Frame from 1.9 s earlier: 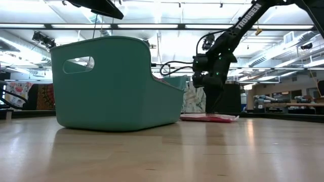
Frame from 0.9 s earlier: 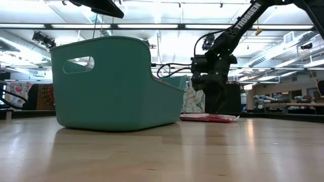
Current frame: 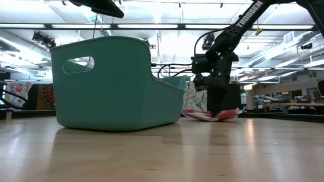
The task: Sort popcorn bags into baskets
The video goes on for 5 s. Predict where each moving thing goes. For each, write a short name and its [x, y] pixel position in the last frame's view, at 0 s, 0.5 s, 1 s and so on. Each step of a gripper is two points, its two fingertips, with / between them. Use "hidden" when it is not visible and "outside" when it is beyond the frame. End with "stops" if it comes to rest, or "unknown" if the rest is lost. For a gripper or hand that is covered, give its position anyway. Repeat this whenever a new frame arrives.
red popcorn bag: [211, 115] [190, 81] [170, 47] [150, 40] [143, 62] [149, 72] [152, 75] [148, 78] [119, 75] stops
robot's left gripper: [123, 16]/[116, 11] [123, 16]/[116, 11] [122, 12]/[118, 10] outside outside outside [99, 3]/outside outside outside outside [111, 16]/[106, 9]
robot's right gripper: [212, 117]/[212, 117] [211, 80]/[211, 81] [186, 42]/[186, 43] [148, 35]/[148, 35] [132, 62]/[131, 61] [139, 64]/[131, 56] [166, 59]/[157, 55] [168, 82]/[159, 75] [157, 73]/[151, 65] [180, 35]/[180, 32] [208, 30]/[208, 32]

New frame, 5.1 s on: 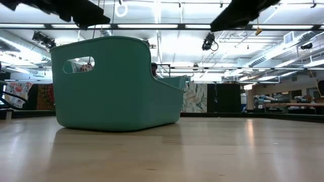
robot's left gripper: [110, 19]/[105, 12] [102, 28]/[99, 22] [95, 34]/[94, 28] [86, 35]/[86, 31] [87, 44]/[87, 41] [87, 39]/[84, 35] [85, 42]/[81, 38] [78, 39]/[72, 35] [81, 47]/[76, 44] [84, 52]/[79, 50] [85, 51]/[81, 48]
robot's right gripper: [210, 27]/[210, 30] [227, 27]/[227, 34] [243, 27]/[241, 35] [254, 27]/[252, 36] [257, 31]/[255, 39] [254, 39]/[252, 47] [255, 40]/[252, 49] stops

